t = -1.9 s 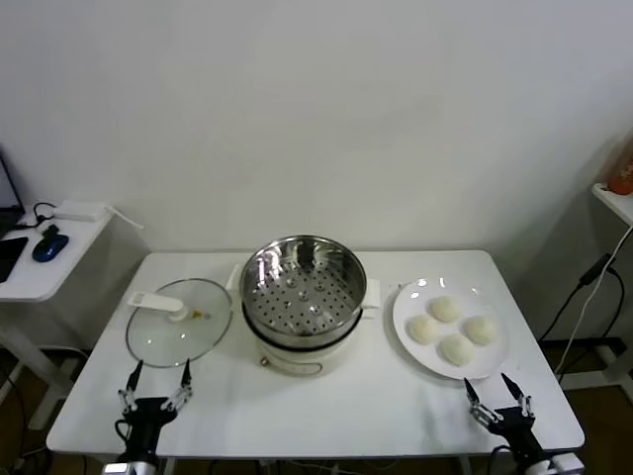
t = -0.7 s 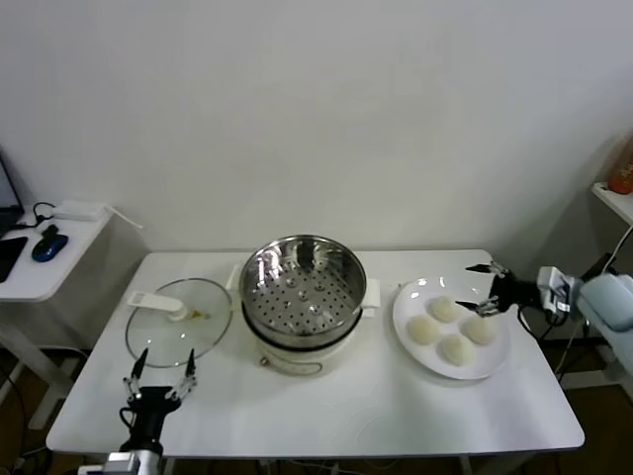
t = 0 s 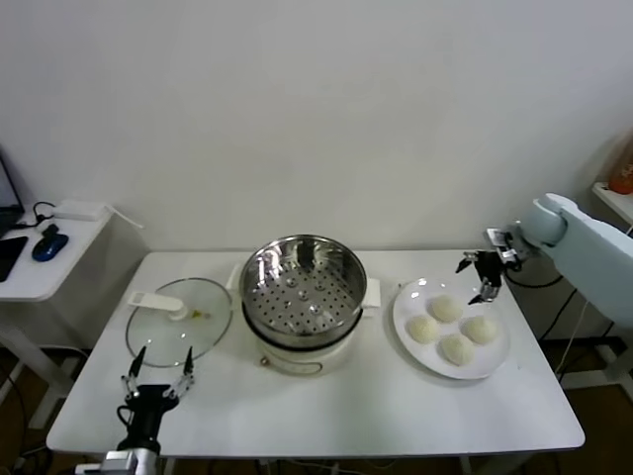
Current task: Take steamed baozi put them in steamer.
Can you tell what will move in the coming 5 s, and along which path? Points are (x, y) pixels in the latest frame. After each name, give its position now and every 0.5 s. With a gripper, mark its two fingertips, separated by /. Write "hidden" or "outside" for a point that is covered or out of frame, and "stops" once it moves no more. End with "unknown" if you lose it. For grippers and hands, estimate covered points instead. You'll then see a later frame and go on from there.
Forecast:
white steamed bun: (445, 309) (445, 309) (445, 309) (445, 309) (445, 309) (445, 305) (439, 271) (394, 230) (335, 237) (310, 255) (305, 268)
robot's left gripper: (144, 344)/(189, 344) (140, 344)/(186, 343) (139, 347)/(184, 346) (138, 349)/(184, 349) (138, 351)/(183, 350) (137, 353)/(182, 351) (135, 354)/(181, 353) (138, 352)/(184, 351) (133, 351)/(180, 350) (130, 353)/(177, 352) (128, 356)/(175, 354)
robot's right gripper: (461, 272)/(472, 304) (455, 283)/(466, 313) (446, 289)/(455, 319) (442, 293)/(451, 322) (444, 296)/(450, 321) (443, 291)/(451, 315) (429, 253)/(443, 277) (371, 214)/(395, 234) (311, 235)/(340, 246) (293, 256)/(323, 262) (291, 267)/(321, 272)

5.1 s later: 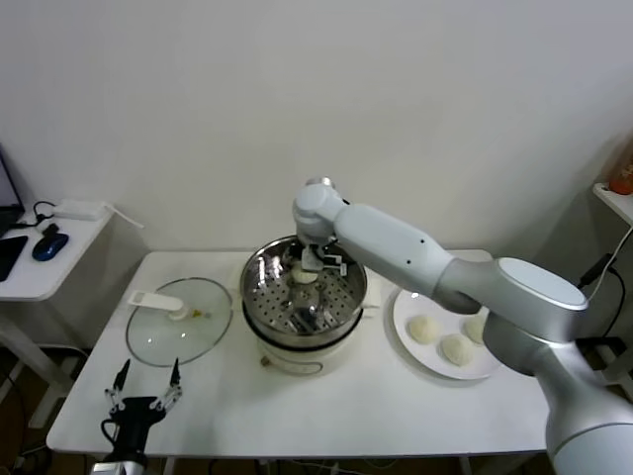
white steamed bun: (422, 330) (422, 330) (422, 330) (422, 330) (422, 330) (422, 330) (422, 330) (422, 330) (421, 328) (418, 294) (380, 248)
robot's left gripper: (128, 357)/(175, 355) (127, 356)/(175, 354) (128, 353)/(175, 351) (134, 339)/(182, 337) stops
robot's right gripper: (291, 268)/(321, 272) (290, 265)/(324, 269) (317, 245)/(352, 255) (383, 233)/(405, 264) (434, 266)/(445, 298) (428, 300)/(437, 332) (423, 310)/(431, 341) (422, 313)/(429, 341) (422, 314)/(428, 338) (417, 275)/(422, 299) (379, 228)/(384, 253)

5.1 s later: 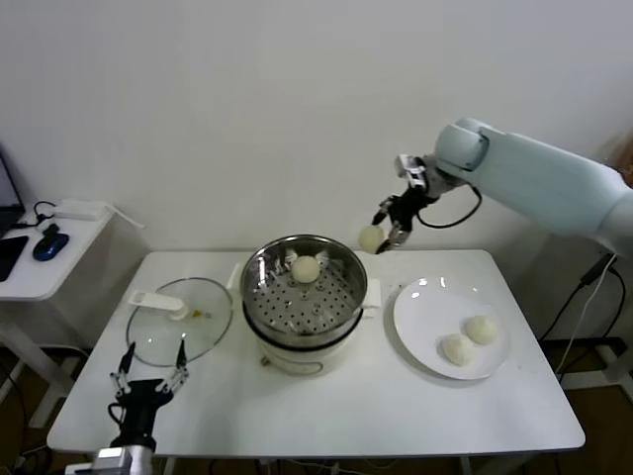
white steamed bun: (373, 238) (307, 257) (276, 280) (270, 290) (270, 292) stops
robot's right gripper: (364, 226)/(370, 251) (299, 249)/(305, 275) (275, 270)/(281, 295) (271, 278)/(276, 302) (272, 275)/(279, 306) (296, 254)/(307, 284) (376, 243)/(392, 275) (443, 279)/(458, 312) (455, 313)/(470, 345) (453, 326)/(468, 358) (452, 333)/(467, 364)

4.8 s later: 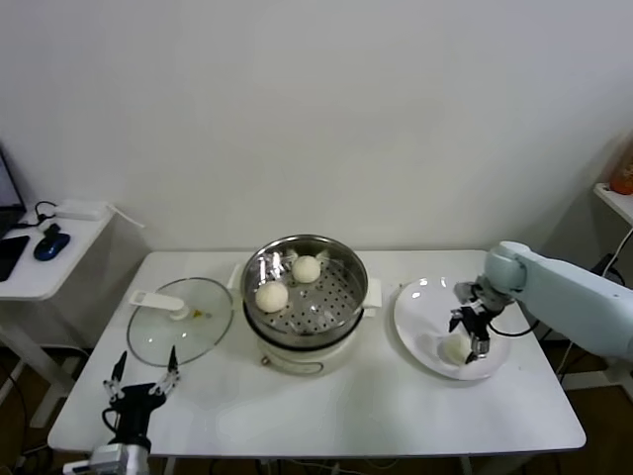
white steamed bun: (456, 348) (456, 348) (456, 348) (436, 332) (402, 305) (369, 278) (331, 297) (306, 311) (304, 317) stops
robot's right gripper: (452, 331)/(467, 362) (452, 334)/(467, 365) (452, 337)/(464, 363) (446, 325)/(459, 351) (409, 286)/(432, 309) (353, 273)/(385, 285) (302, 293)/(335, 295) (291, 311)/(323, 311) (289, 320)/(320, 319) (286, 323)/(324, 321) (286, 313)/(326, 311)

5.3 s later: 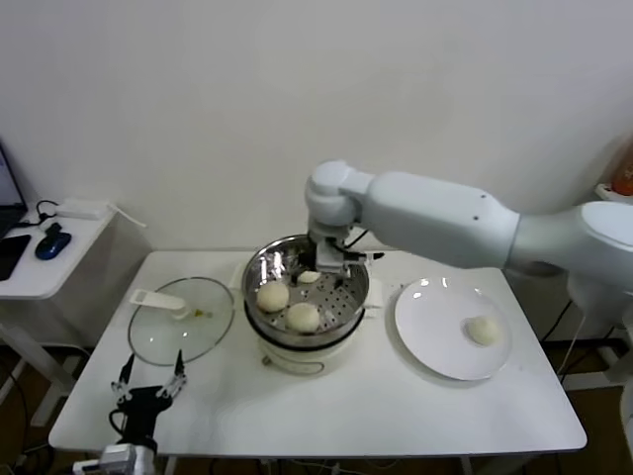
white steamed bun: (481, 330) (481, 330) (481, 330) (481, 330) (481, 330) (481, 330) (480, 327) (479, 321) (448, 262) (392, 246) (351, 255)
robot's left gripper: (132, 352)/(178, 347) (134, 344)/(180, 340) (135, 343)/(182, 340) (132, 345)/(180, 341) (133, 346)/(180, 342) (132, 347)/(179, 343) (133, 346)/(180, 343) (132, 346)/(179, 343) (128, 337)/(176, 333) (120, 334)/(169, 330) (117, 332)/(167, 327)
robot's right gripper: (298, 284)/(338, 289) (365, 237)/(391, 268) (448, 254)/(460, 288) (476, 297)/(489, 330) (481, 313)/(494, 345) (479, 314)/(492, 345) (478, 318)/(488, 344) (476, 310)/(484, 334) (447, 255)/(454, 280) (396, 223)/(403, 247) (348, 242)/(356, 267)

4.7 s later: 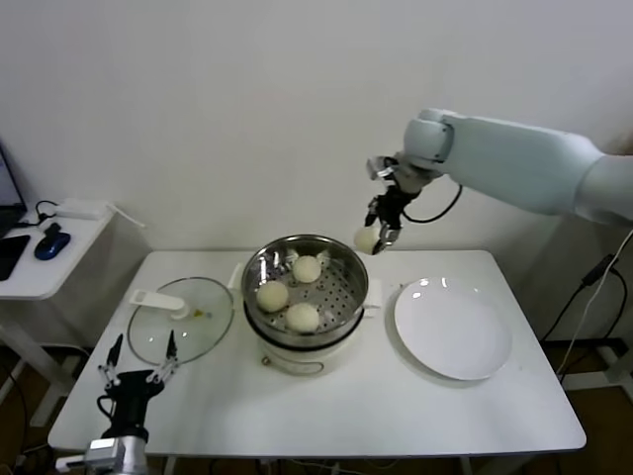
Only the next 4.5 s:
white steamed bun: (369, 239) (339, 265) (332, 286) (337, 291) stops
robot's left gripper: (119, 332)/(169, 328) (117, 333)/(167, 329) (116, 336)/(166, 332) (120, 336)/(169, 331) (120, 336)/(169, 332) (121, 335)/(170, 330) (123, 332)/(172, 327) (130, 327)/(178, 323) (134, 333)/(183, 329) (137, 332)/(186, 331)
robot's right gripper: (372, 227)/(379, 251) (340, 252)/(348, 276) (332, 274)/(340, 298) (337, 278)/(345, 302) (333, 275)/(343, 305) (330, 263)/(340, 294) (345, 236)/(351, 269) (381, 216)/(373, 250) (414, 216)/(391, 245) (443, 245)/(410, 262)

